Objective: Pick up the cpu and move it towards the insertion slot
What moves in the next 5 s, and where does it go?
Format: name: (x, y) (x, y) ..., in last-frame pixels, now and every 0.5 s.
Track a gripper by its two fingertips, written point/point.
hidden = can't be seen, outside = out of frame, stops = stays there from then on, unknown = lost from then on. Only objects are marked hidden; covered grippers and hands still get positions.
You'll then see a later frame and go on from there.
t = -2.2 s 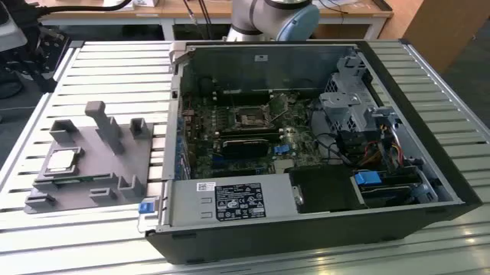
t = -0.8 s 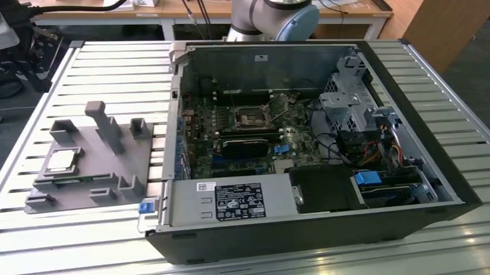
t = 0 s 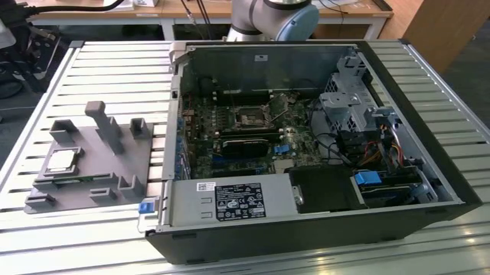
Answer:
gripper: (42, 88)/(41, 88) (40, 88)/(40, 88) (39, 88)/(38, 88) (37, 88)/(37, 88) (36, 88)/(36, 88) (34, 88)/(34, 88) (32, 89)/(31, 89) (30, 90)/(29, 90) (29, 91)/(29, 91) (29, 94)/(29, 94) (30, 95)/(29, 95)

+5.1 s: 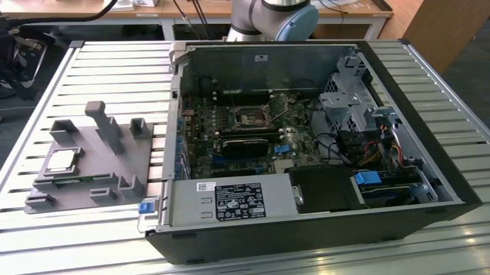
gripper: (30, 96)/(30, 96) (31, 97)/(31, 97) (33, 99)/(32, 99) (34, 100)/(33, 100) (33, 101)/(33, 101) (32, 102)/(32, 102) (31, 103)/(30, 103) (31, 104)/(30, 104) (32, 106)/(31, 106) (39, 107)/(24, 108) (43, 108)/(19, 109)

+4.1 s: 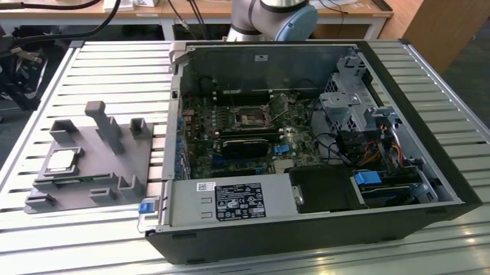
gripper: (33, 106)/(30, 106) (40, 107)/(23, 108) (43, 108)/(17, 109) (43, 109)/(15, 110) (42, 110)/(15, 112) (42, 112)/(15, 114) (44, 115)/(17, 117) (46, 117)/(19, 119) (46, 118)/(19, 120) (47, 120)/(20, 123) (48, 122)/(21, 125)

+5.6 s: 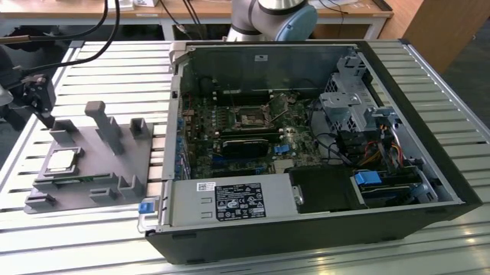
gripper: (49, 124)/(22, 126) (50, 125)/(23, 128) (50, 126)/(24, 129) (51, 127)/(25, 130) (52, 128)/(25, 131) (52, 129)/(26, 131) (53, 130)/(27, 133) (54, 132)/(28, 134) (57, 134)/(27, 137) (59, 137)/(30, 141) (63, 140)/(30, 143)

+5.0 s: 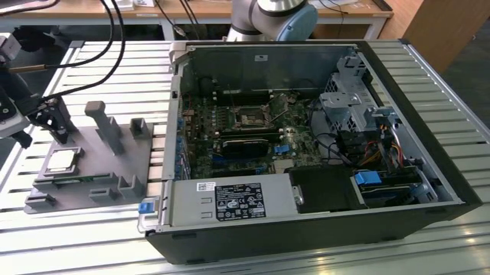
gripper: (63, 140)/(30, 143) (65, 143)/(33, 146) (68, 145)/(36, 149) (69, 147)/(37, 150) (70, 149)/(39, 152) (72, 150)/(40, 154) (73, 152)/(41, 155) (75, 153)/(41, 157) (76, 155)/(42, 158) stops

